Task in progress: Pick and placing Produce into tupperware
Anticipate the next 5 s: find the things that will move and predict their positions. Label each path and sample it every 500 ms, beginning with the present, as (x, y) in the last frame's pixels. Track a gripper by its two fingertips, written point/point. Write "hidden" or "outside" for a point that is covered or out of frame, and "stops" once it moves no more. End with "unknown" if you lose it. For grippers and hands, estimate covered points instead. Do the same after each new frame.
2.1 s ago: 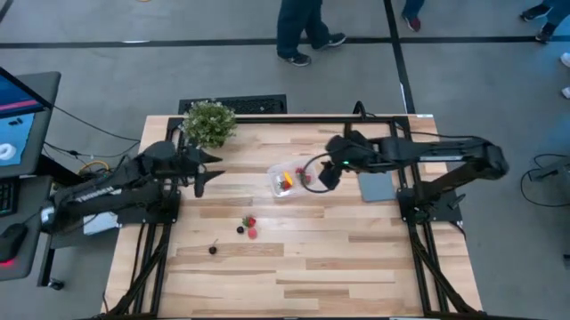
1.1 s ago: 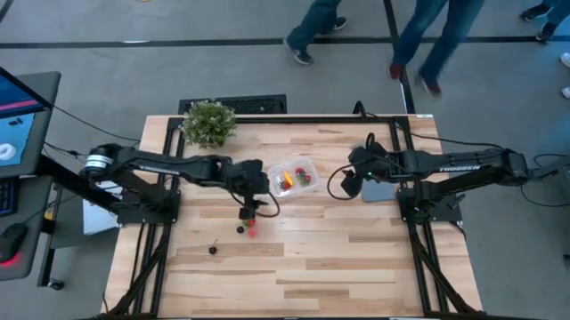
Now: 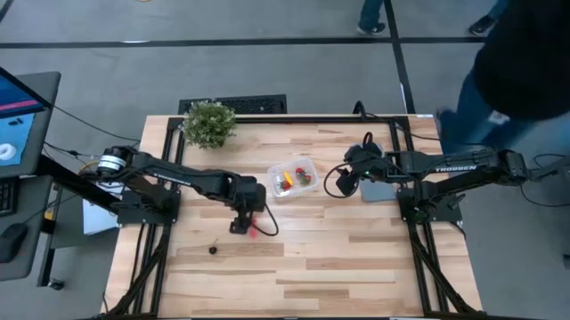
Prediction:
red strawberry with green leaves: (249, 221) (249, 221) (250, 221) (251, 221) (252, 221) (252, 221) (253, 220) (261, 210) (275, 194) (288, 178) hidden
pink berry: (252, 233) (252, 234) (269, 255) (289, 273) stops
robot's left gripper: (255, 204)/(252, 221) (254, 210)/(251, 227) (252, 213)/(251, 229) (252, 213)/(250, 229) (253, 215)/(252, 230) (252, 217)/(251, 228) (253, 218)/(252, 225) (250, 211)/(250, 218) (277, 176)/(277, 184) (289, 172)/(290, 179) (293, 175)/(293, 182)

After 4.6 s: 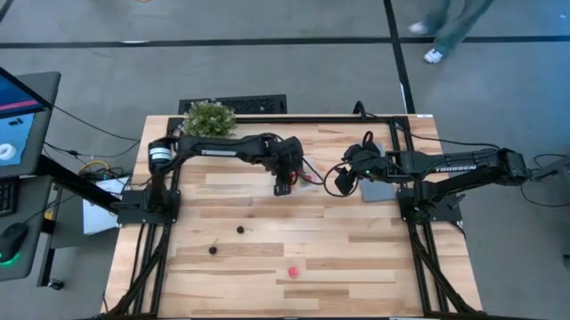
robot's left gripper: (292, 172)/(292, 179) (293, 173)/(294, 181) (295, 169)/(296, 178) (295, 166)/(296, 178) (290, 142)/(292, 156) (286, 165)/(288, 180) (270, 187)/(269, 202) (247, 205)/(243, 220) (242, 209)/(238, 224) (239, 210)/(236, 224) (237, 210)/(234, 224)
robot's right gripper: (334, 168)/(342, 159) (334, 168)/(342, 159) (334, 168)/(342, 159) (334, 169)/(342, 159) (331, 175)/(337, 165) (326, 178)/(330, 165) (315, 193)/(314, 178) (299, 230)/(296, 214) (299, 261)/(301, 246) (295, 278)/(295, 262) (294, 279)/(293, 263)

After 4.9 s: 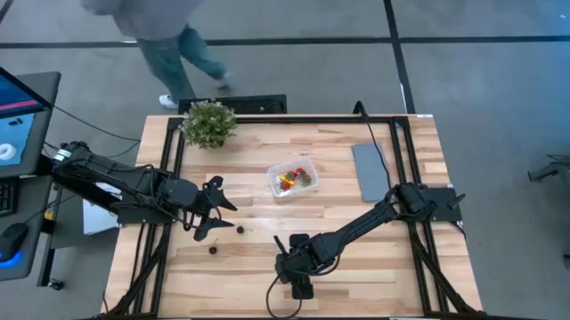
robot's right gripper: (293, 280)/(293, 264) (293, 278)/(292, 263) (294, 280)/(293, 265) (287, 281)/(286, 266) (281, 280)/(280, 265) (280, 278)/(279, 263) (280, 278)/(278, 263) (280, 273)/(279, 265) (278, 241)/(279, 234) (283, 177)/(287, 171) (283, 180)/(286, 173)

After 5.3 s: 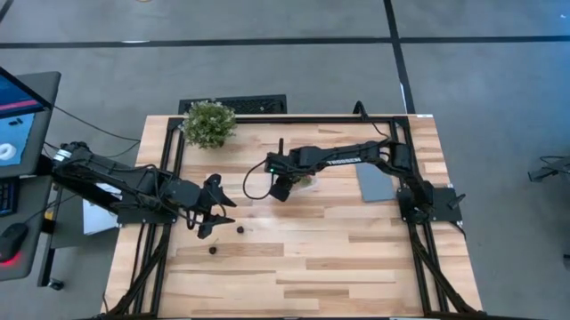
robot's left gripper: (237, 206)/(235, 220) (237, 205)/(236, 219) (237, 205)/(236, 219) (236, 205)/(235, 219) (237, 200)/(237, 213) (242, 214)/(241, 227) (242, 221)/(242, 234) (239, 223)/(240, 235) (240, 224)/(242, 236) (240, 224)/(242, 232) (246, 219)/(247, 225)
robot's right gripper: (282, 182)/(286, 176) (282, 183)/(286, 175) (284, 184)/(289, 173) (286, 164)/(291, 152) (330, 158)/(336, 145) (347, 160)/(354, 151) stops

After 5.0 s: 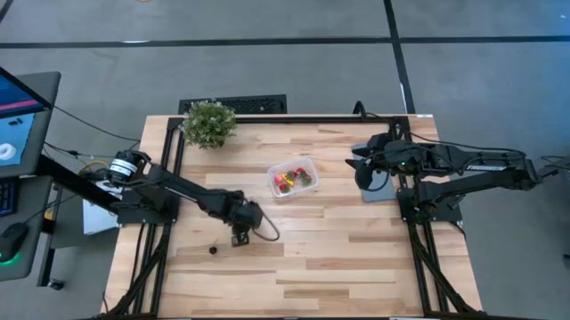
robot's left gripper: (246, 219)/(247, 225) (272, 192)/(273, 198) (287, 163)/(289, 169) (292, 170)/(293, 176) (292, 177)/(293, 183) (293, 176)/(294, 182) (292, 172)/(294, 183) (278, 158)/(278, 172) (239, 175)/(240, 189) (220, 213)/(217, 228) (217, 237)/(213, 251)

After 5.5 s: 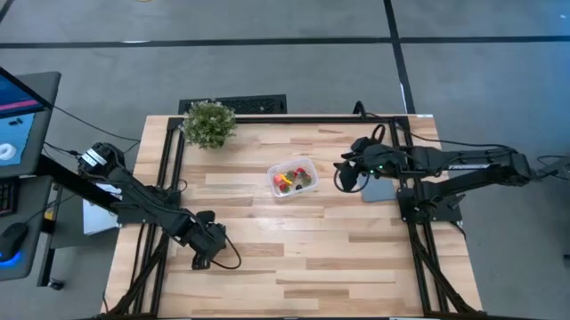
dark cherry: hidden (226, 249) (226, 249) (226, 249) (226, 249) hidden hidden hidden hidden hidden (246, 226)
robot's left gripper: (215, 240)/(214, 253) (221, 240)/(221, 253) (225, 242)/(226, 255) (227, 239)/(228, 252) (227, 239)/(227, 252) (229, 242)/(229, 255) (228, 241)/(227, 254) (228, 241)/(228, 254) (228, 243)/(228, 250) (231, 243)/(231, 248) (256, 215)/(257, 220)

